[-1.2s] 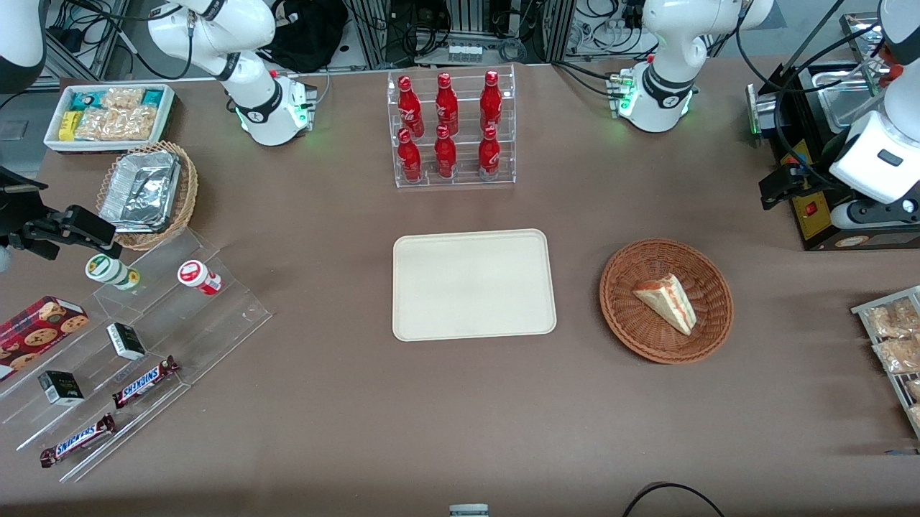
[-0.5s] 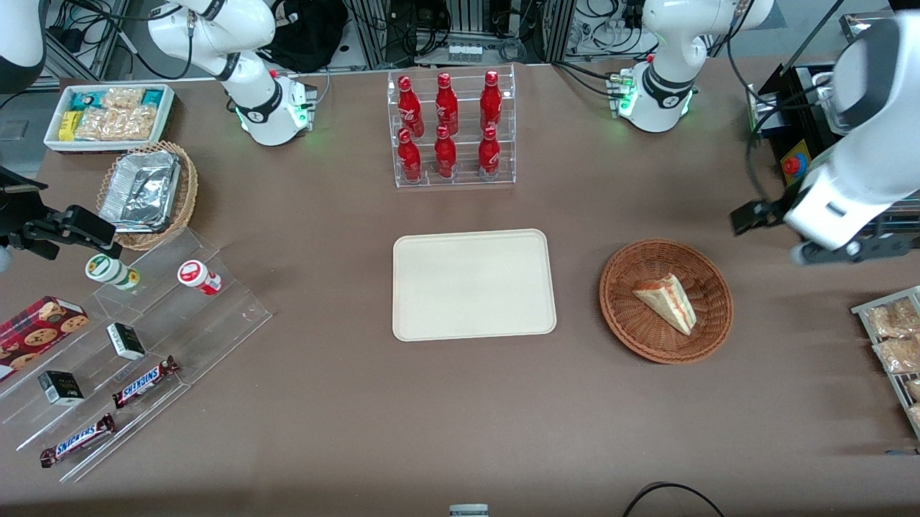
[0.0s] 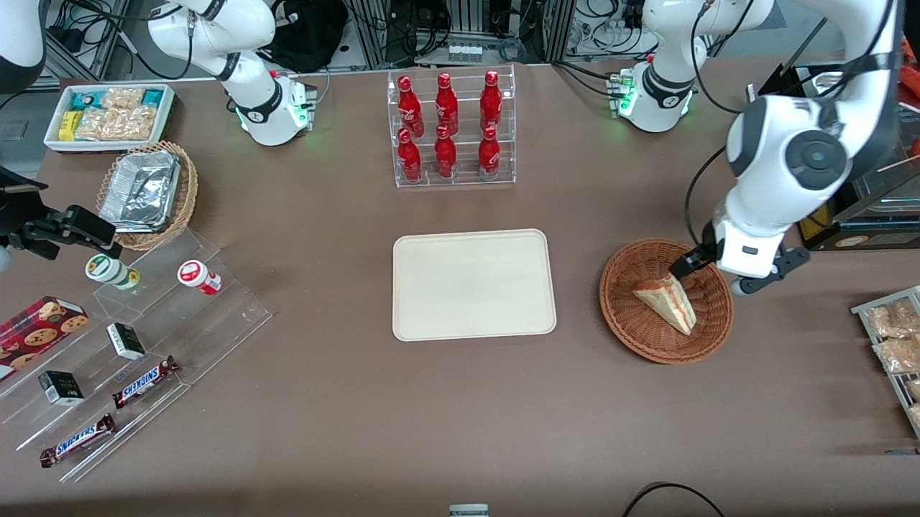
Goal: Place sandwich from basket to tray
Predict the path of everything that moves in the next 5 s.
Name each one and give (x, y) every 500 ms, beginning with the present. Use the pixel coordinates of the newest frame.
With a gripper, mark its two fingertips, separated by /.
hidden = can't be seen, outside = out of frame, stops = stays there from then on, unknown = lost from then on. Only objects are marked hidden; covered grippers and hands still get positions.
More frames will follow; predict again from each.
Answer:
triangular sandwich: (667, 303) (667, 303) (668, 306) (668, 307) (657, 301) (596, 293) (508, 291) (468, 292) stops
gripper: (678, 275)/(715, 253) (664, 282)/(690, 254) (652, 294)/(675, 266) (655, 294)/(669, 276) (669, 286)/(674, 280) (588, 260)/(593, 258) (494, 262)/(499, 261) (466, 265)/(470, 264) (457, 263)/(483, 259) (524, 250)/(568, 232) (635, 236)/(684, 214)

